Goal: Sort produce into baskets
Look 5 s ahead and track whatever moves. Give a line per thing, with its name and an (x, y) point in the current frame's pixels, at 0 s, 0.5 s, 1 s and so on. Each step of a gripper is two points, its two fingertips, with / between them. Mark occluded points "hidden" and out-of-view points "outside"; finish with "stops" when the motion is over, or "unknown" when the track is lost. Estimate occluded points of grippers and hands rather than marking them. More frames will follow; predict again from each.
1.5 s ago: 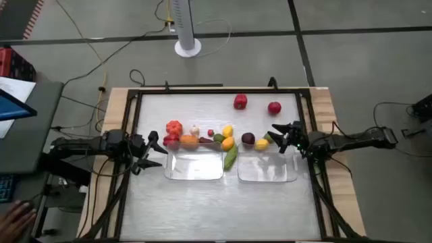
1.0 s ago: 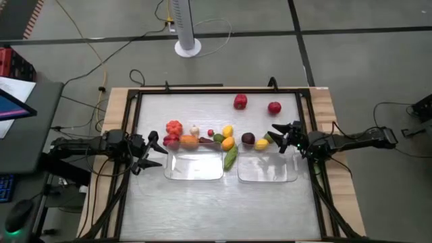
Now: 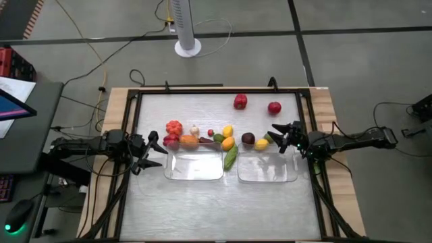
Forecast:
robot's left gripper: (168, 154)/(162, 165) (168, 154)/(162, 165) (168, 154)/(162, 165) (168, 154)/(162, 165) (168, 154)/(162, 165) (168, 154)/(162, 165) (168, 154)/(162, 165) (168, 135)/(168, 145) (161, 121)/(162, 130) (141, 96)/(146, 104) (158, 99)/(163, 106)
robot's right gripper: (268, 132)/(272, 125) (268, 132)/(272, 125) (268, 132)/(272, 125) (268, 132)/(272, 125) (268, 132)/(272, 125) (268, 132)/(272, 125) (268, 132)/(272, 125) (268, 131)/(273, 124) (269, 128)/(273, 123) (263, 116)/(271, 110) (264, 104)/(273, 98)

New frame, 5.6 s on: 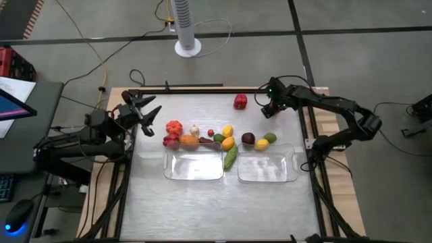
red pomegranate: (274, 108) (274, 108) hidden (251, 142) (252, 155) (253, 168) (258, 163) (254, 158) (253, 161) stops
green lime: (270, 138) (270, 138) (270, 138) (270, 138) hidden hidden hidden hidden hidden (257, 130) (251, 144)
robot's left gripper: (156, 97)/(161, 105) (158, 100)/(163, 108) (159, 101)/(164, 109) (157, 99)/(162, 107) (156, 97)/(161, 105) (158, 100)/(163, 108) (161, 105)/(165, 113) stops
robot's right gripper: (267, 110)/(279, 102) (266, 114)/(276, 107) (258, 117)/(267, 108) (251, 159)/(253, 145) (249, 164)/(254, 150) (270, 141)/(280, 130) (270, 137)/(279, 130) (267, 141)/(274, 133) (270, 139)/(274, 134) (254, 135)/(258, 128) (248, 159)/(251, 150)

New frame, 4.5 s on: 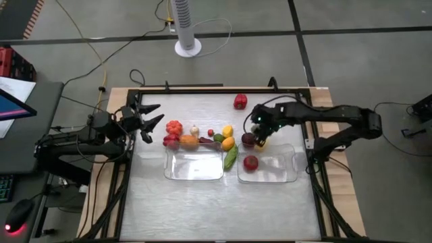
green lime: (257, 130) (251, 144) (246, 159) (244, 167) (244, 171) stops
dark purple mangosteen: (248, 139) (248, 139) (248, 139) (248, 139) (248, 139) (248, 140) (248, 137) (247, 134) (258, 142) (276, 157) (279, 158)
robot's right gripper: (254, 135)/(258, 128) (248, 159)/(251, 150) (251, 162)/(255, 151) (263, 139)/(269, 130) (250, 133)/(256, 125) (245, 142)/(254, 133) (244, 144)/(253, 136) (244, 136)/(252, 127) (257, 154)/(263, 143) (259, 157)/(268, 145) (259, 141)/(270, 132)

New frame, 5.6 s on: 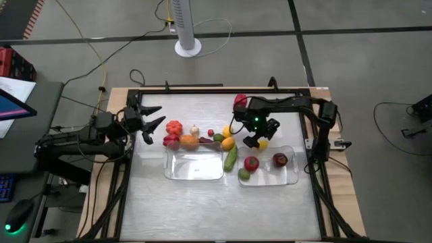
yellow lemon: (261, 144) (261, 144) (263, 146) (267, 147) (263, 154) (257, 162) (257, 170) (276, 178) (277, 180) (279, 180) (281, 180)
robot's right gripper: (259, 149)/(270, 140) (256, 147)/(267, 139) (259, 150)/(269, 141) (263, 150)/(272, 143) (265, 144)/(272, 136) (259, 152)/(267, 143) (250, 156)/(258, 143) (229, 136)/(237, 126) (225, 136)/(232, 126) (228, 132)/(234, 124) (228, 127)/(233, 120)

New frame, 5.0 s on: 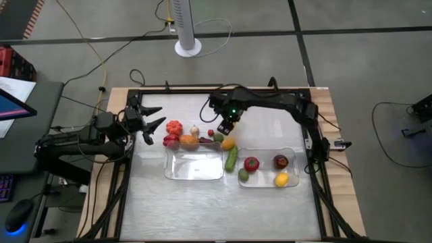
yellow lemon: (232, 125) hidden (244, 132) hidden hidden hidden (244, 131) (244, 129) hidden hidden (253, 175)
robot's right gripper: (228, 127)/(233, 120) (249, 142)/(254, 133) (253, 141)/(258, 132) (243, 128)/(248, 120) (240, 131)/(245, 123) (239, 131)/(246, 118) (241, 137)/(248, 124) (240, 134)/(244, 124) (243, 132)/(246, 123) (255, 151)/(258, 140) (256, 166)/(261, 150)

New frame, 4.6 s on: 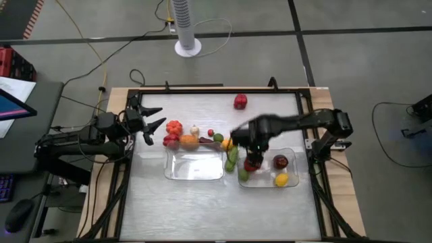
yellow lemon: hidden (253, 175) (267, 179) stops
orange-yellow mango: (228, 143) (228, 143) (228, 143) (227, 143) (235, 143) (242, 143) (247, 143) (243, 142) (238, 141) stops
robot's right gripper: (256, 157)/(260, 146) (255, 165)/(261, 148) (235, 143)/(240, 129) (228, 147)/(230, 134) (231, 147)/(232, 137) (233, 138)/(233, 135) (245, 139)/(249, 129) (246, 143)/(252, 133) (243, 146)/(250, 137) (243, 146)/(249, 136) (241, 145)/(246, 132)

